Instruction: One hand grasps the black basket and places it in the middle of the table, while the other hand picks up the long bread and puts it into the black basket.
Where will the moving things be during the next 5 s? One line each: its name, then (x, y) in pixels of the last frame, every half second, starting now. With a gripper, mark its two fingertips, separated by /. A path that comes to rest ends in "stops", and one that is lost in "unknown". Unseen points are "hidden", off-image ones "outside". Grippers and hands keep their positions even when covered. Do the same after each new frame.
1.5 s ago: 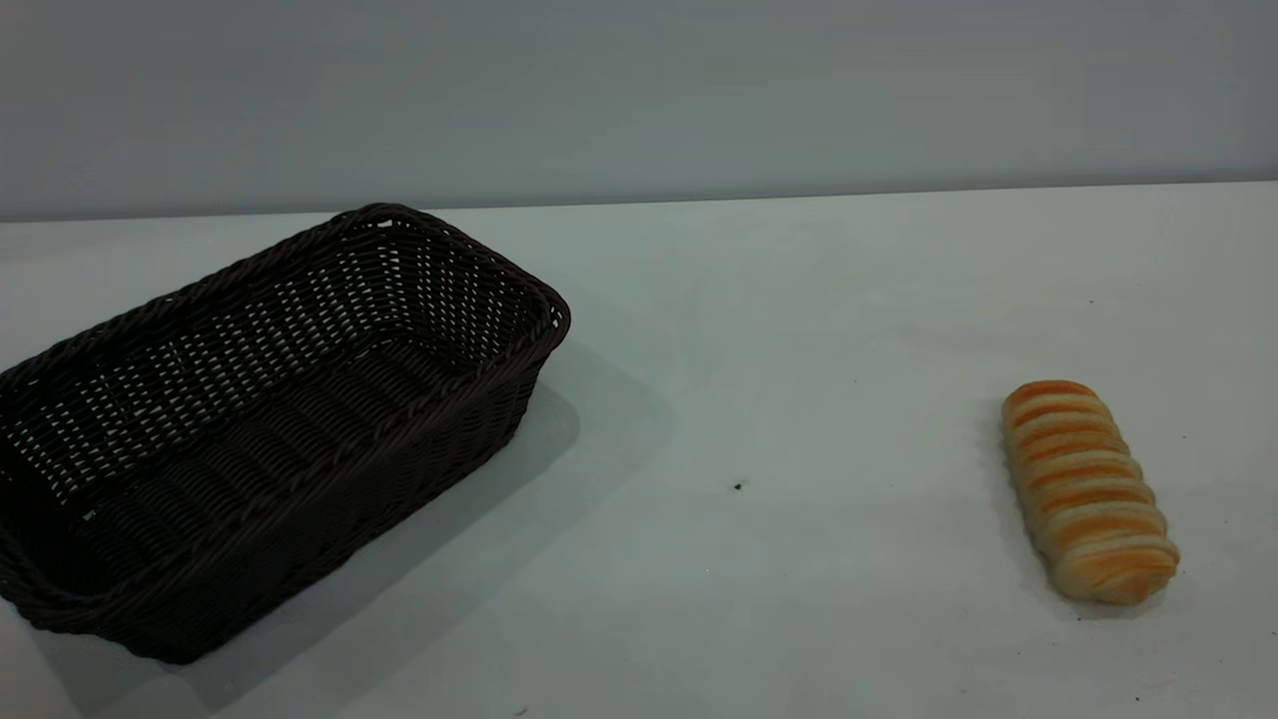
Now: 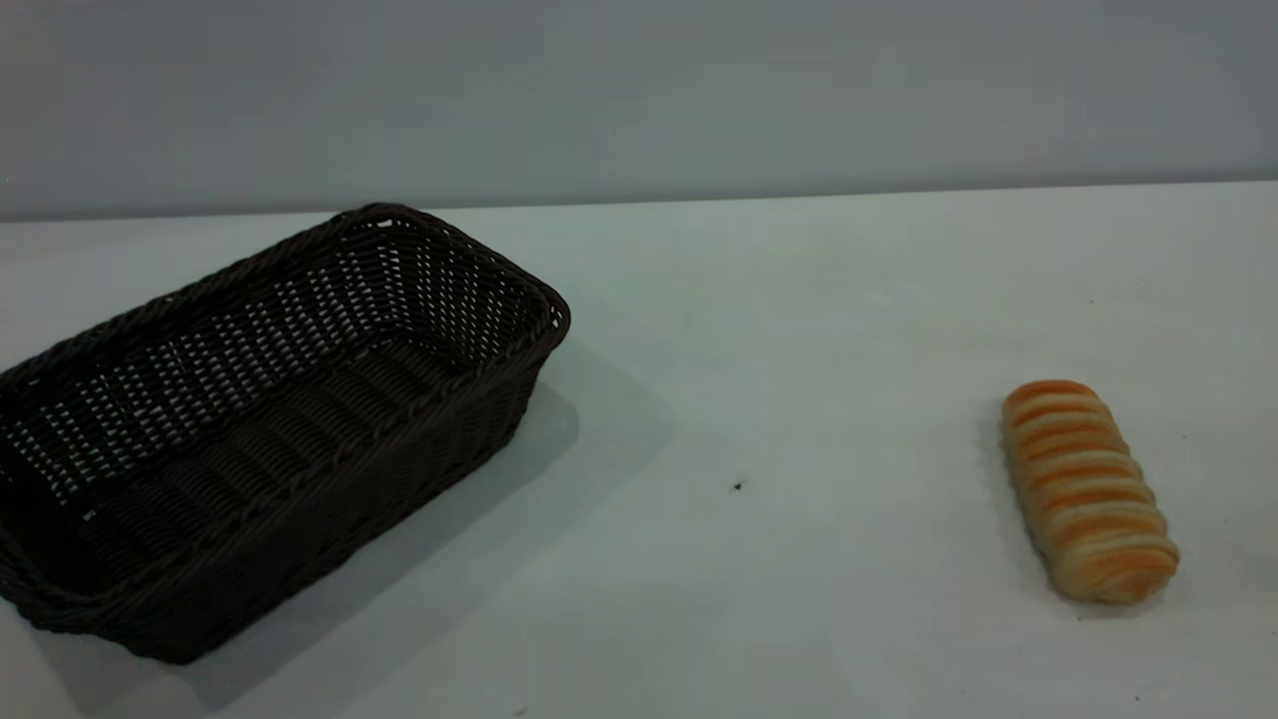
black wicker basket: (270, 427) (270, 427) (270, 427) (270, 427) (307, 409) (412, 391) (504, 409) (548, 434) (553, 447) stops
robot's left gripper: outside outside outside/(20, 492) outside/(79, 526) (41, 568)/(117, 545) (131, 481)/(166, 472) (257, 434)/(283, 431) (299, 485)/(324, 483) (262, 507)/(366, 498) (224, 246)/(319, 234) outside
robot's right gripper: outside outside outside outside outside outside outside (1248, 283)/outside (1196, 330)/outside (1118, 340)/(1216, 330) (1045, 460)/(1135, 446)

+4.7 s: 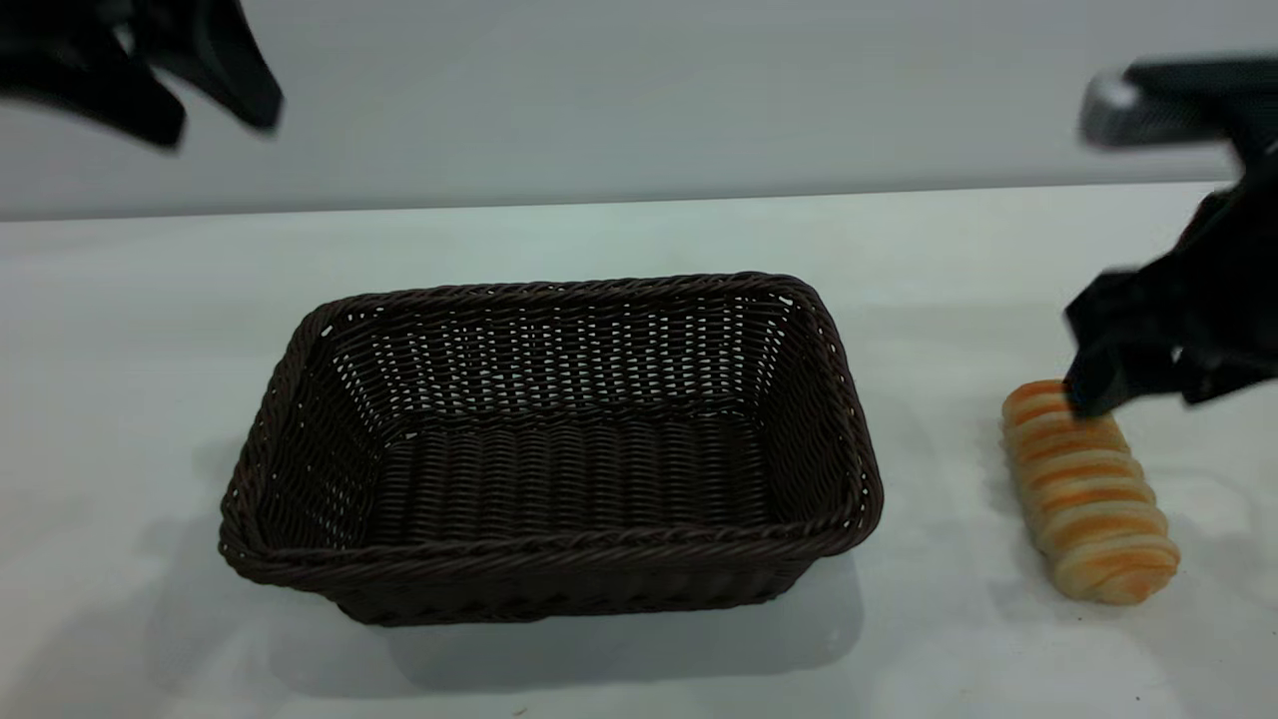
long ridged bread: (1088, 491) (1090, 491) (1119, 485) (1027, 351) (859, 191) (679, 348) (674, 473) (707, 458) (721, 451) stops
robot's left gripper: (169, 108)/(269, 89) outside outside outside outside outside outside outside outside outside outside
robot's right gripper: (1079, 406)/(1175, 393) (1037, 481)/(1124, 469) (1107, 511)/(1137, 508) (1113, 366)/(1121, 365) (838, 204)/(846, 203) (650, 360)/(662, 356) (608, 360)/(661, 343) (743, 119)/(797, 109) outside outside outside

